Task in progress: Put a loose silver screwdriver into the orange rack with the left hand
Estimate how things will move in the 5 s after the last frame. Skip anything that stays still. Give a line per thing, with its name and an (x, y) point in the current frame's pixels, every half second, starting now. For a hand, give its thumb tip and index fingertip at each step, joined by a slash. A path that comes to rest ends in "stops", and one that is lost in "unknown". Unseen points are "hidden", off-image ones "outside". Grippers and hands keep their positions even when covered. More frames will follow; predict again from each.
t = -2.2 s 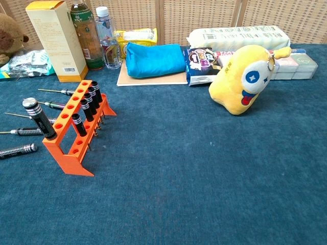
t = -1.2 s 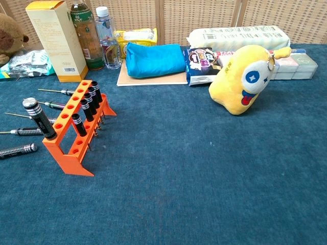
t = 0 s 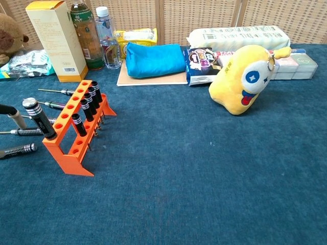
black and silver screwdriver: (9, 153) (9, 153) (9, 153) (9, 152) (9, 152) (8, 154) (8, 154) (5, 148) (0, 136) (1, 122) (4, 93)
left robot hand: (4, 154)/(24, 127) (10, 159)/(27, 134) (16, 157)/(32, 139) (17, 160)/(32, 143) (18, 162)/(32, 146) (20, 162)/(33, 149) (19, 162)/(32, 152) (13, 157)/(26, 149) (2, 145)/(15, 137) outside outside

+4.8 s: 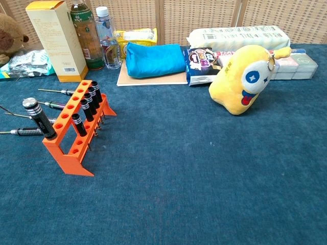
black and silver screwdriver: (1, 107) (9, 72) (11, 40) (3, 56) (6, 58) (12, 70) (13, 80) (19, 79) (21, 83) stops
left robot hand: outside outside outside outside outside outside outside (0, 44)/(0, 38) (0, 50)/(2, 44) stops

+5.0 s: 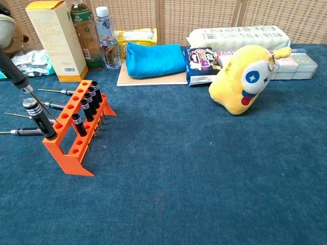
black and silver screwdriver: (21, 83) (26, 87) (34, 95) (40, 99) (45, 105) (48, 109) (53, 110) (53, 114) (54, 117) (55, 120) (55, 120)
left robot hand: (0, 51)/(3, 45) (0, 57)/(7, 52) (1, 69)/(20, 64) (14, 78)/(30, 71) (24, 85)/(40, 80) (30, 92)/(45, 88) (37, 94)/(52, 89) (37, 97)/(53, 93) (37, 98)/(53, 94) (27, 84)/(45, 83) (9, 52)/(26, 52)

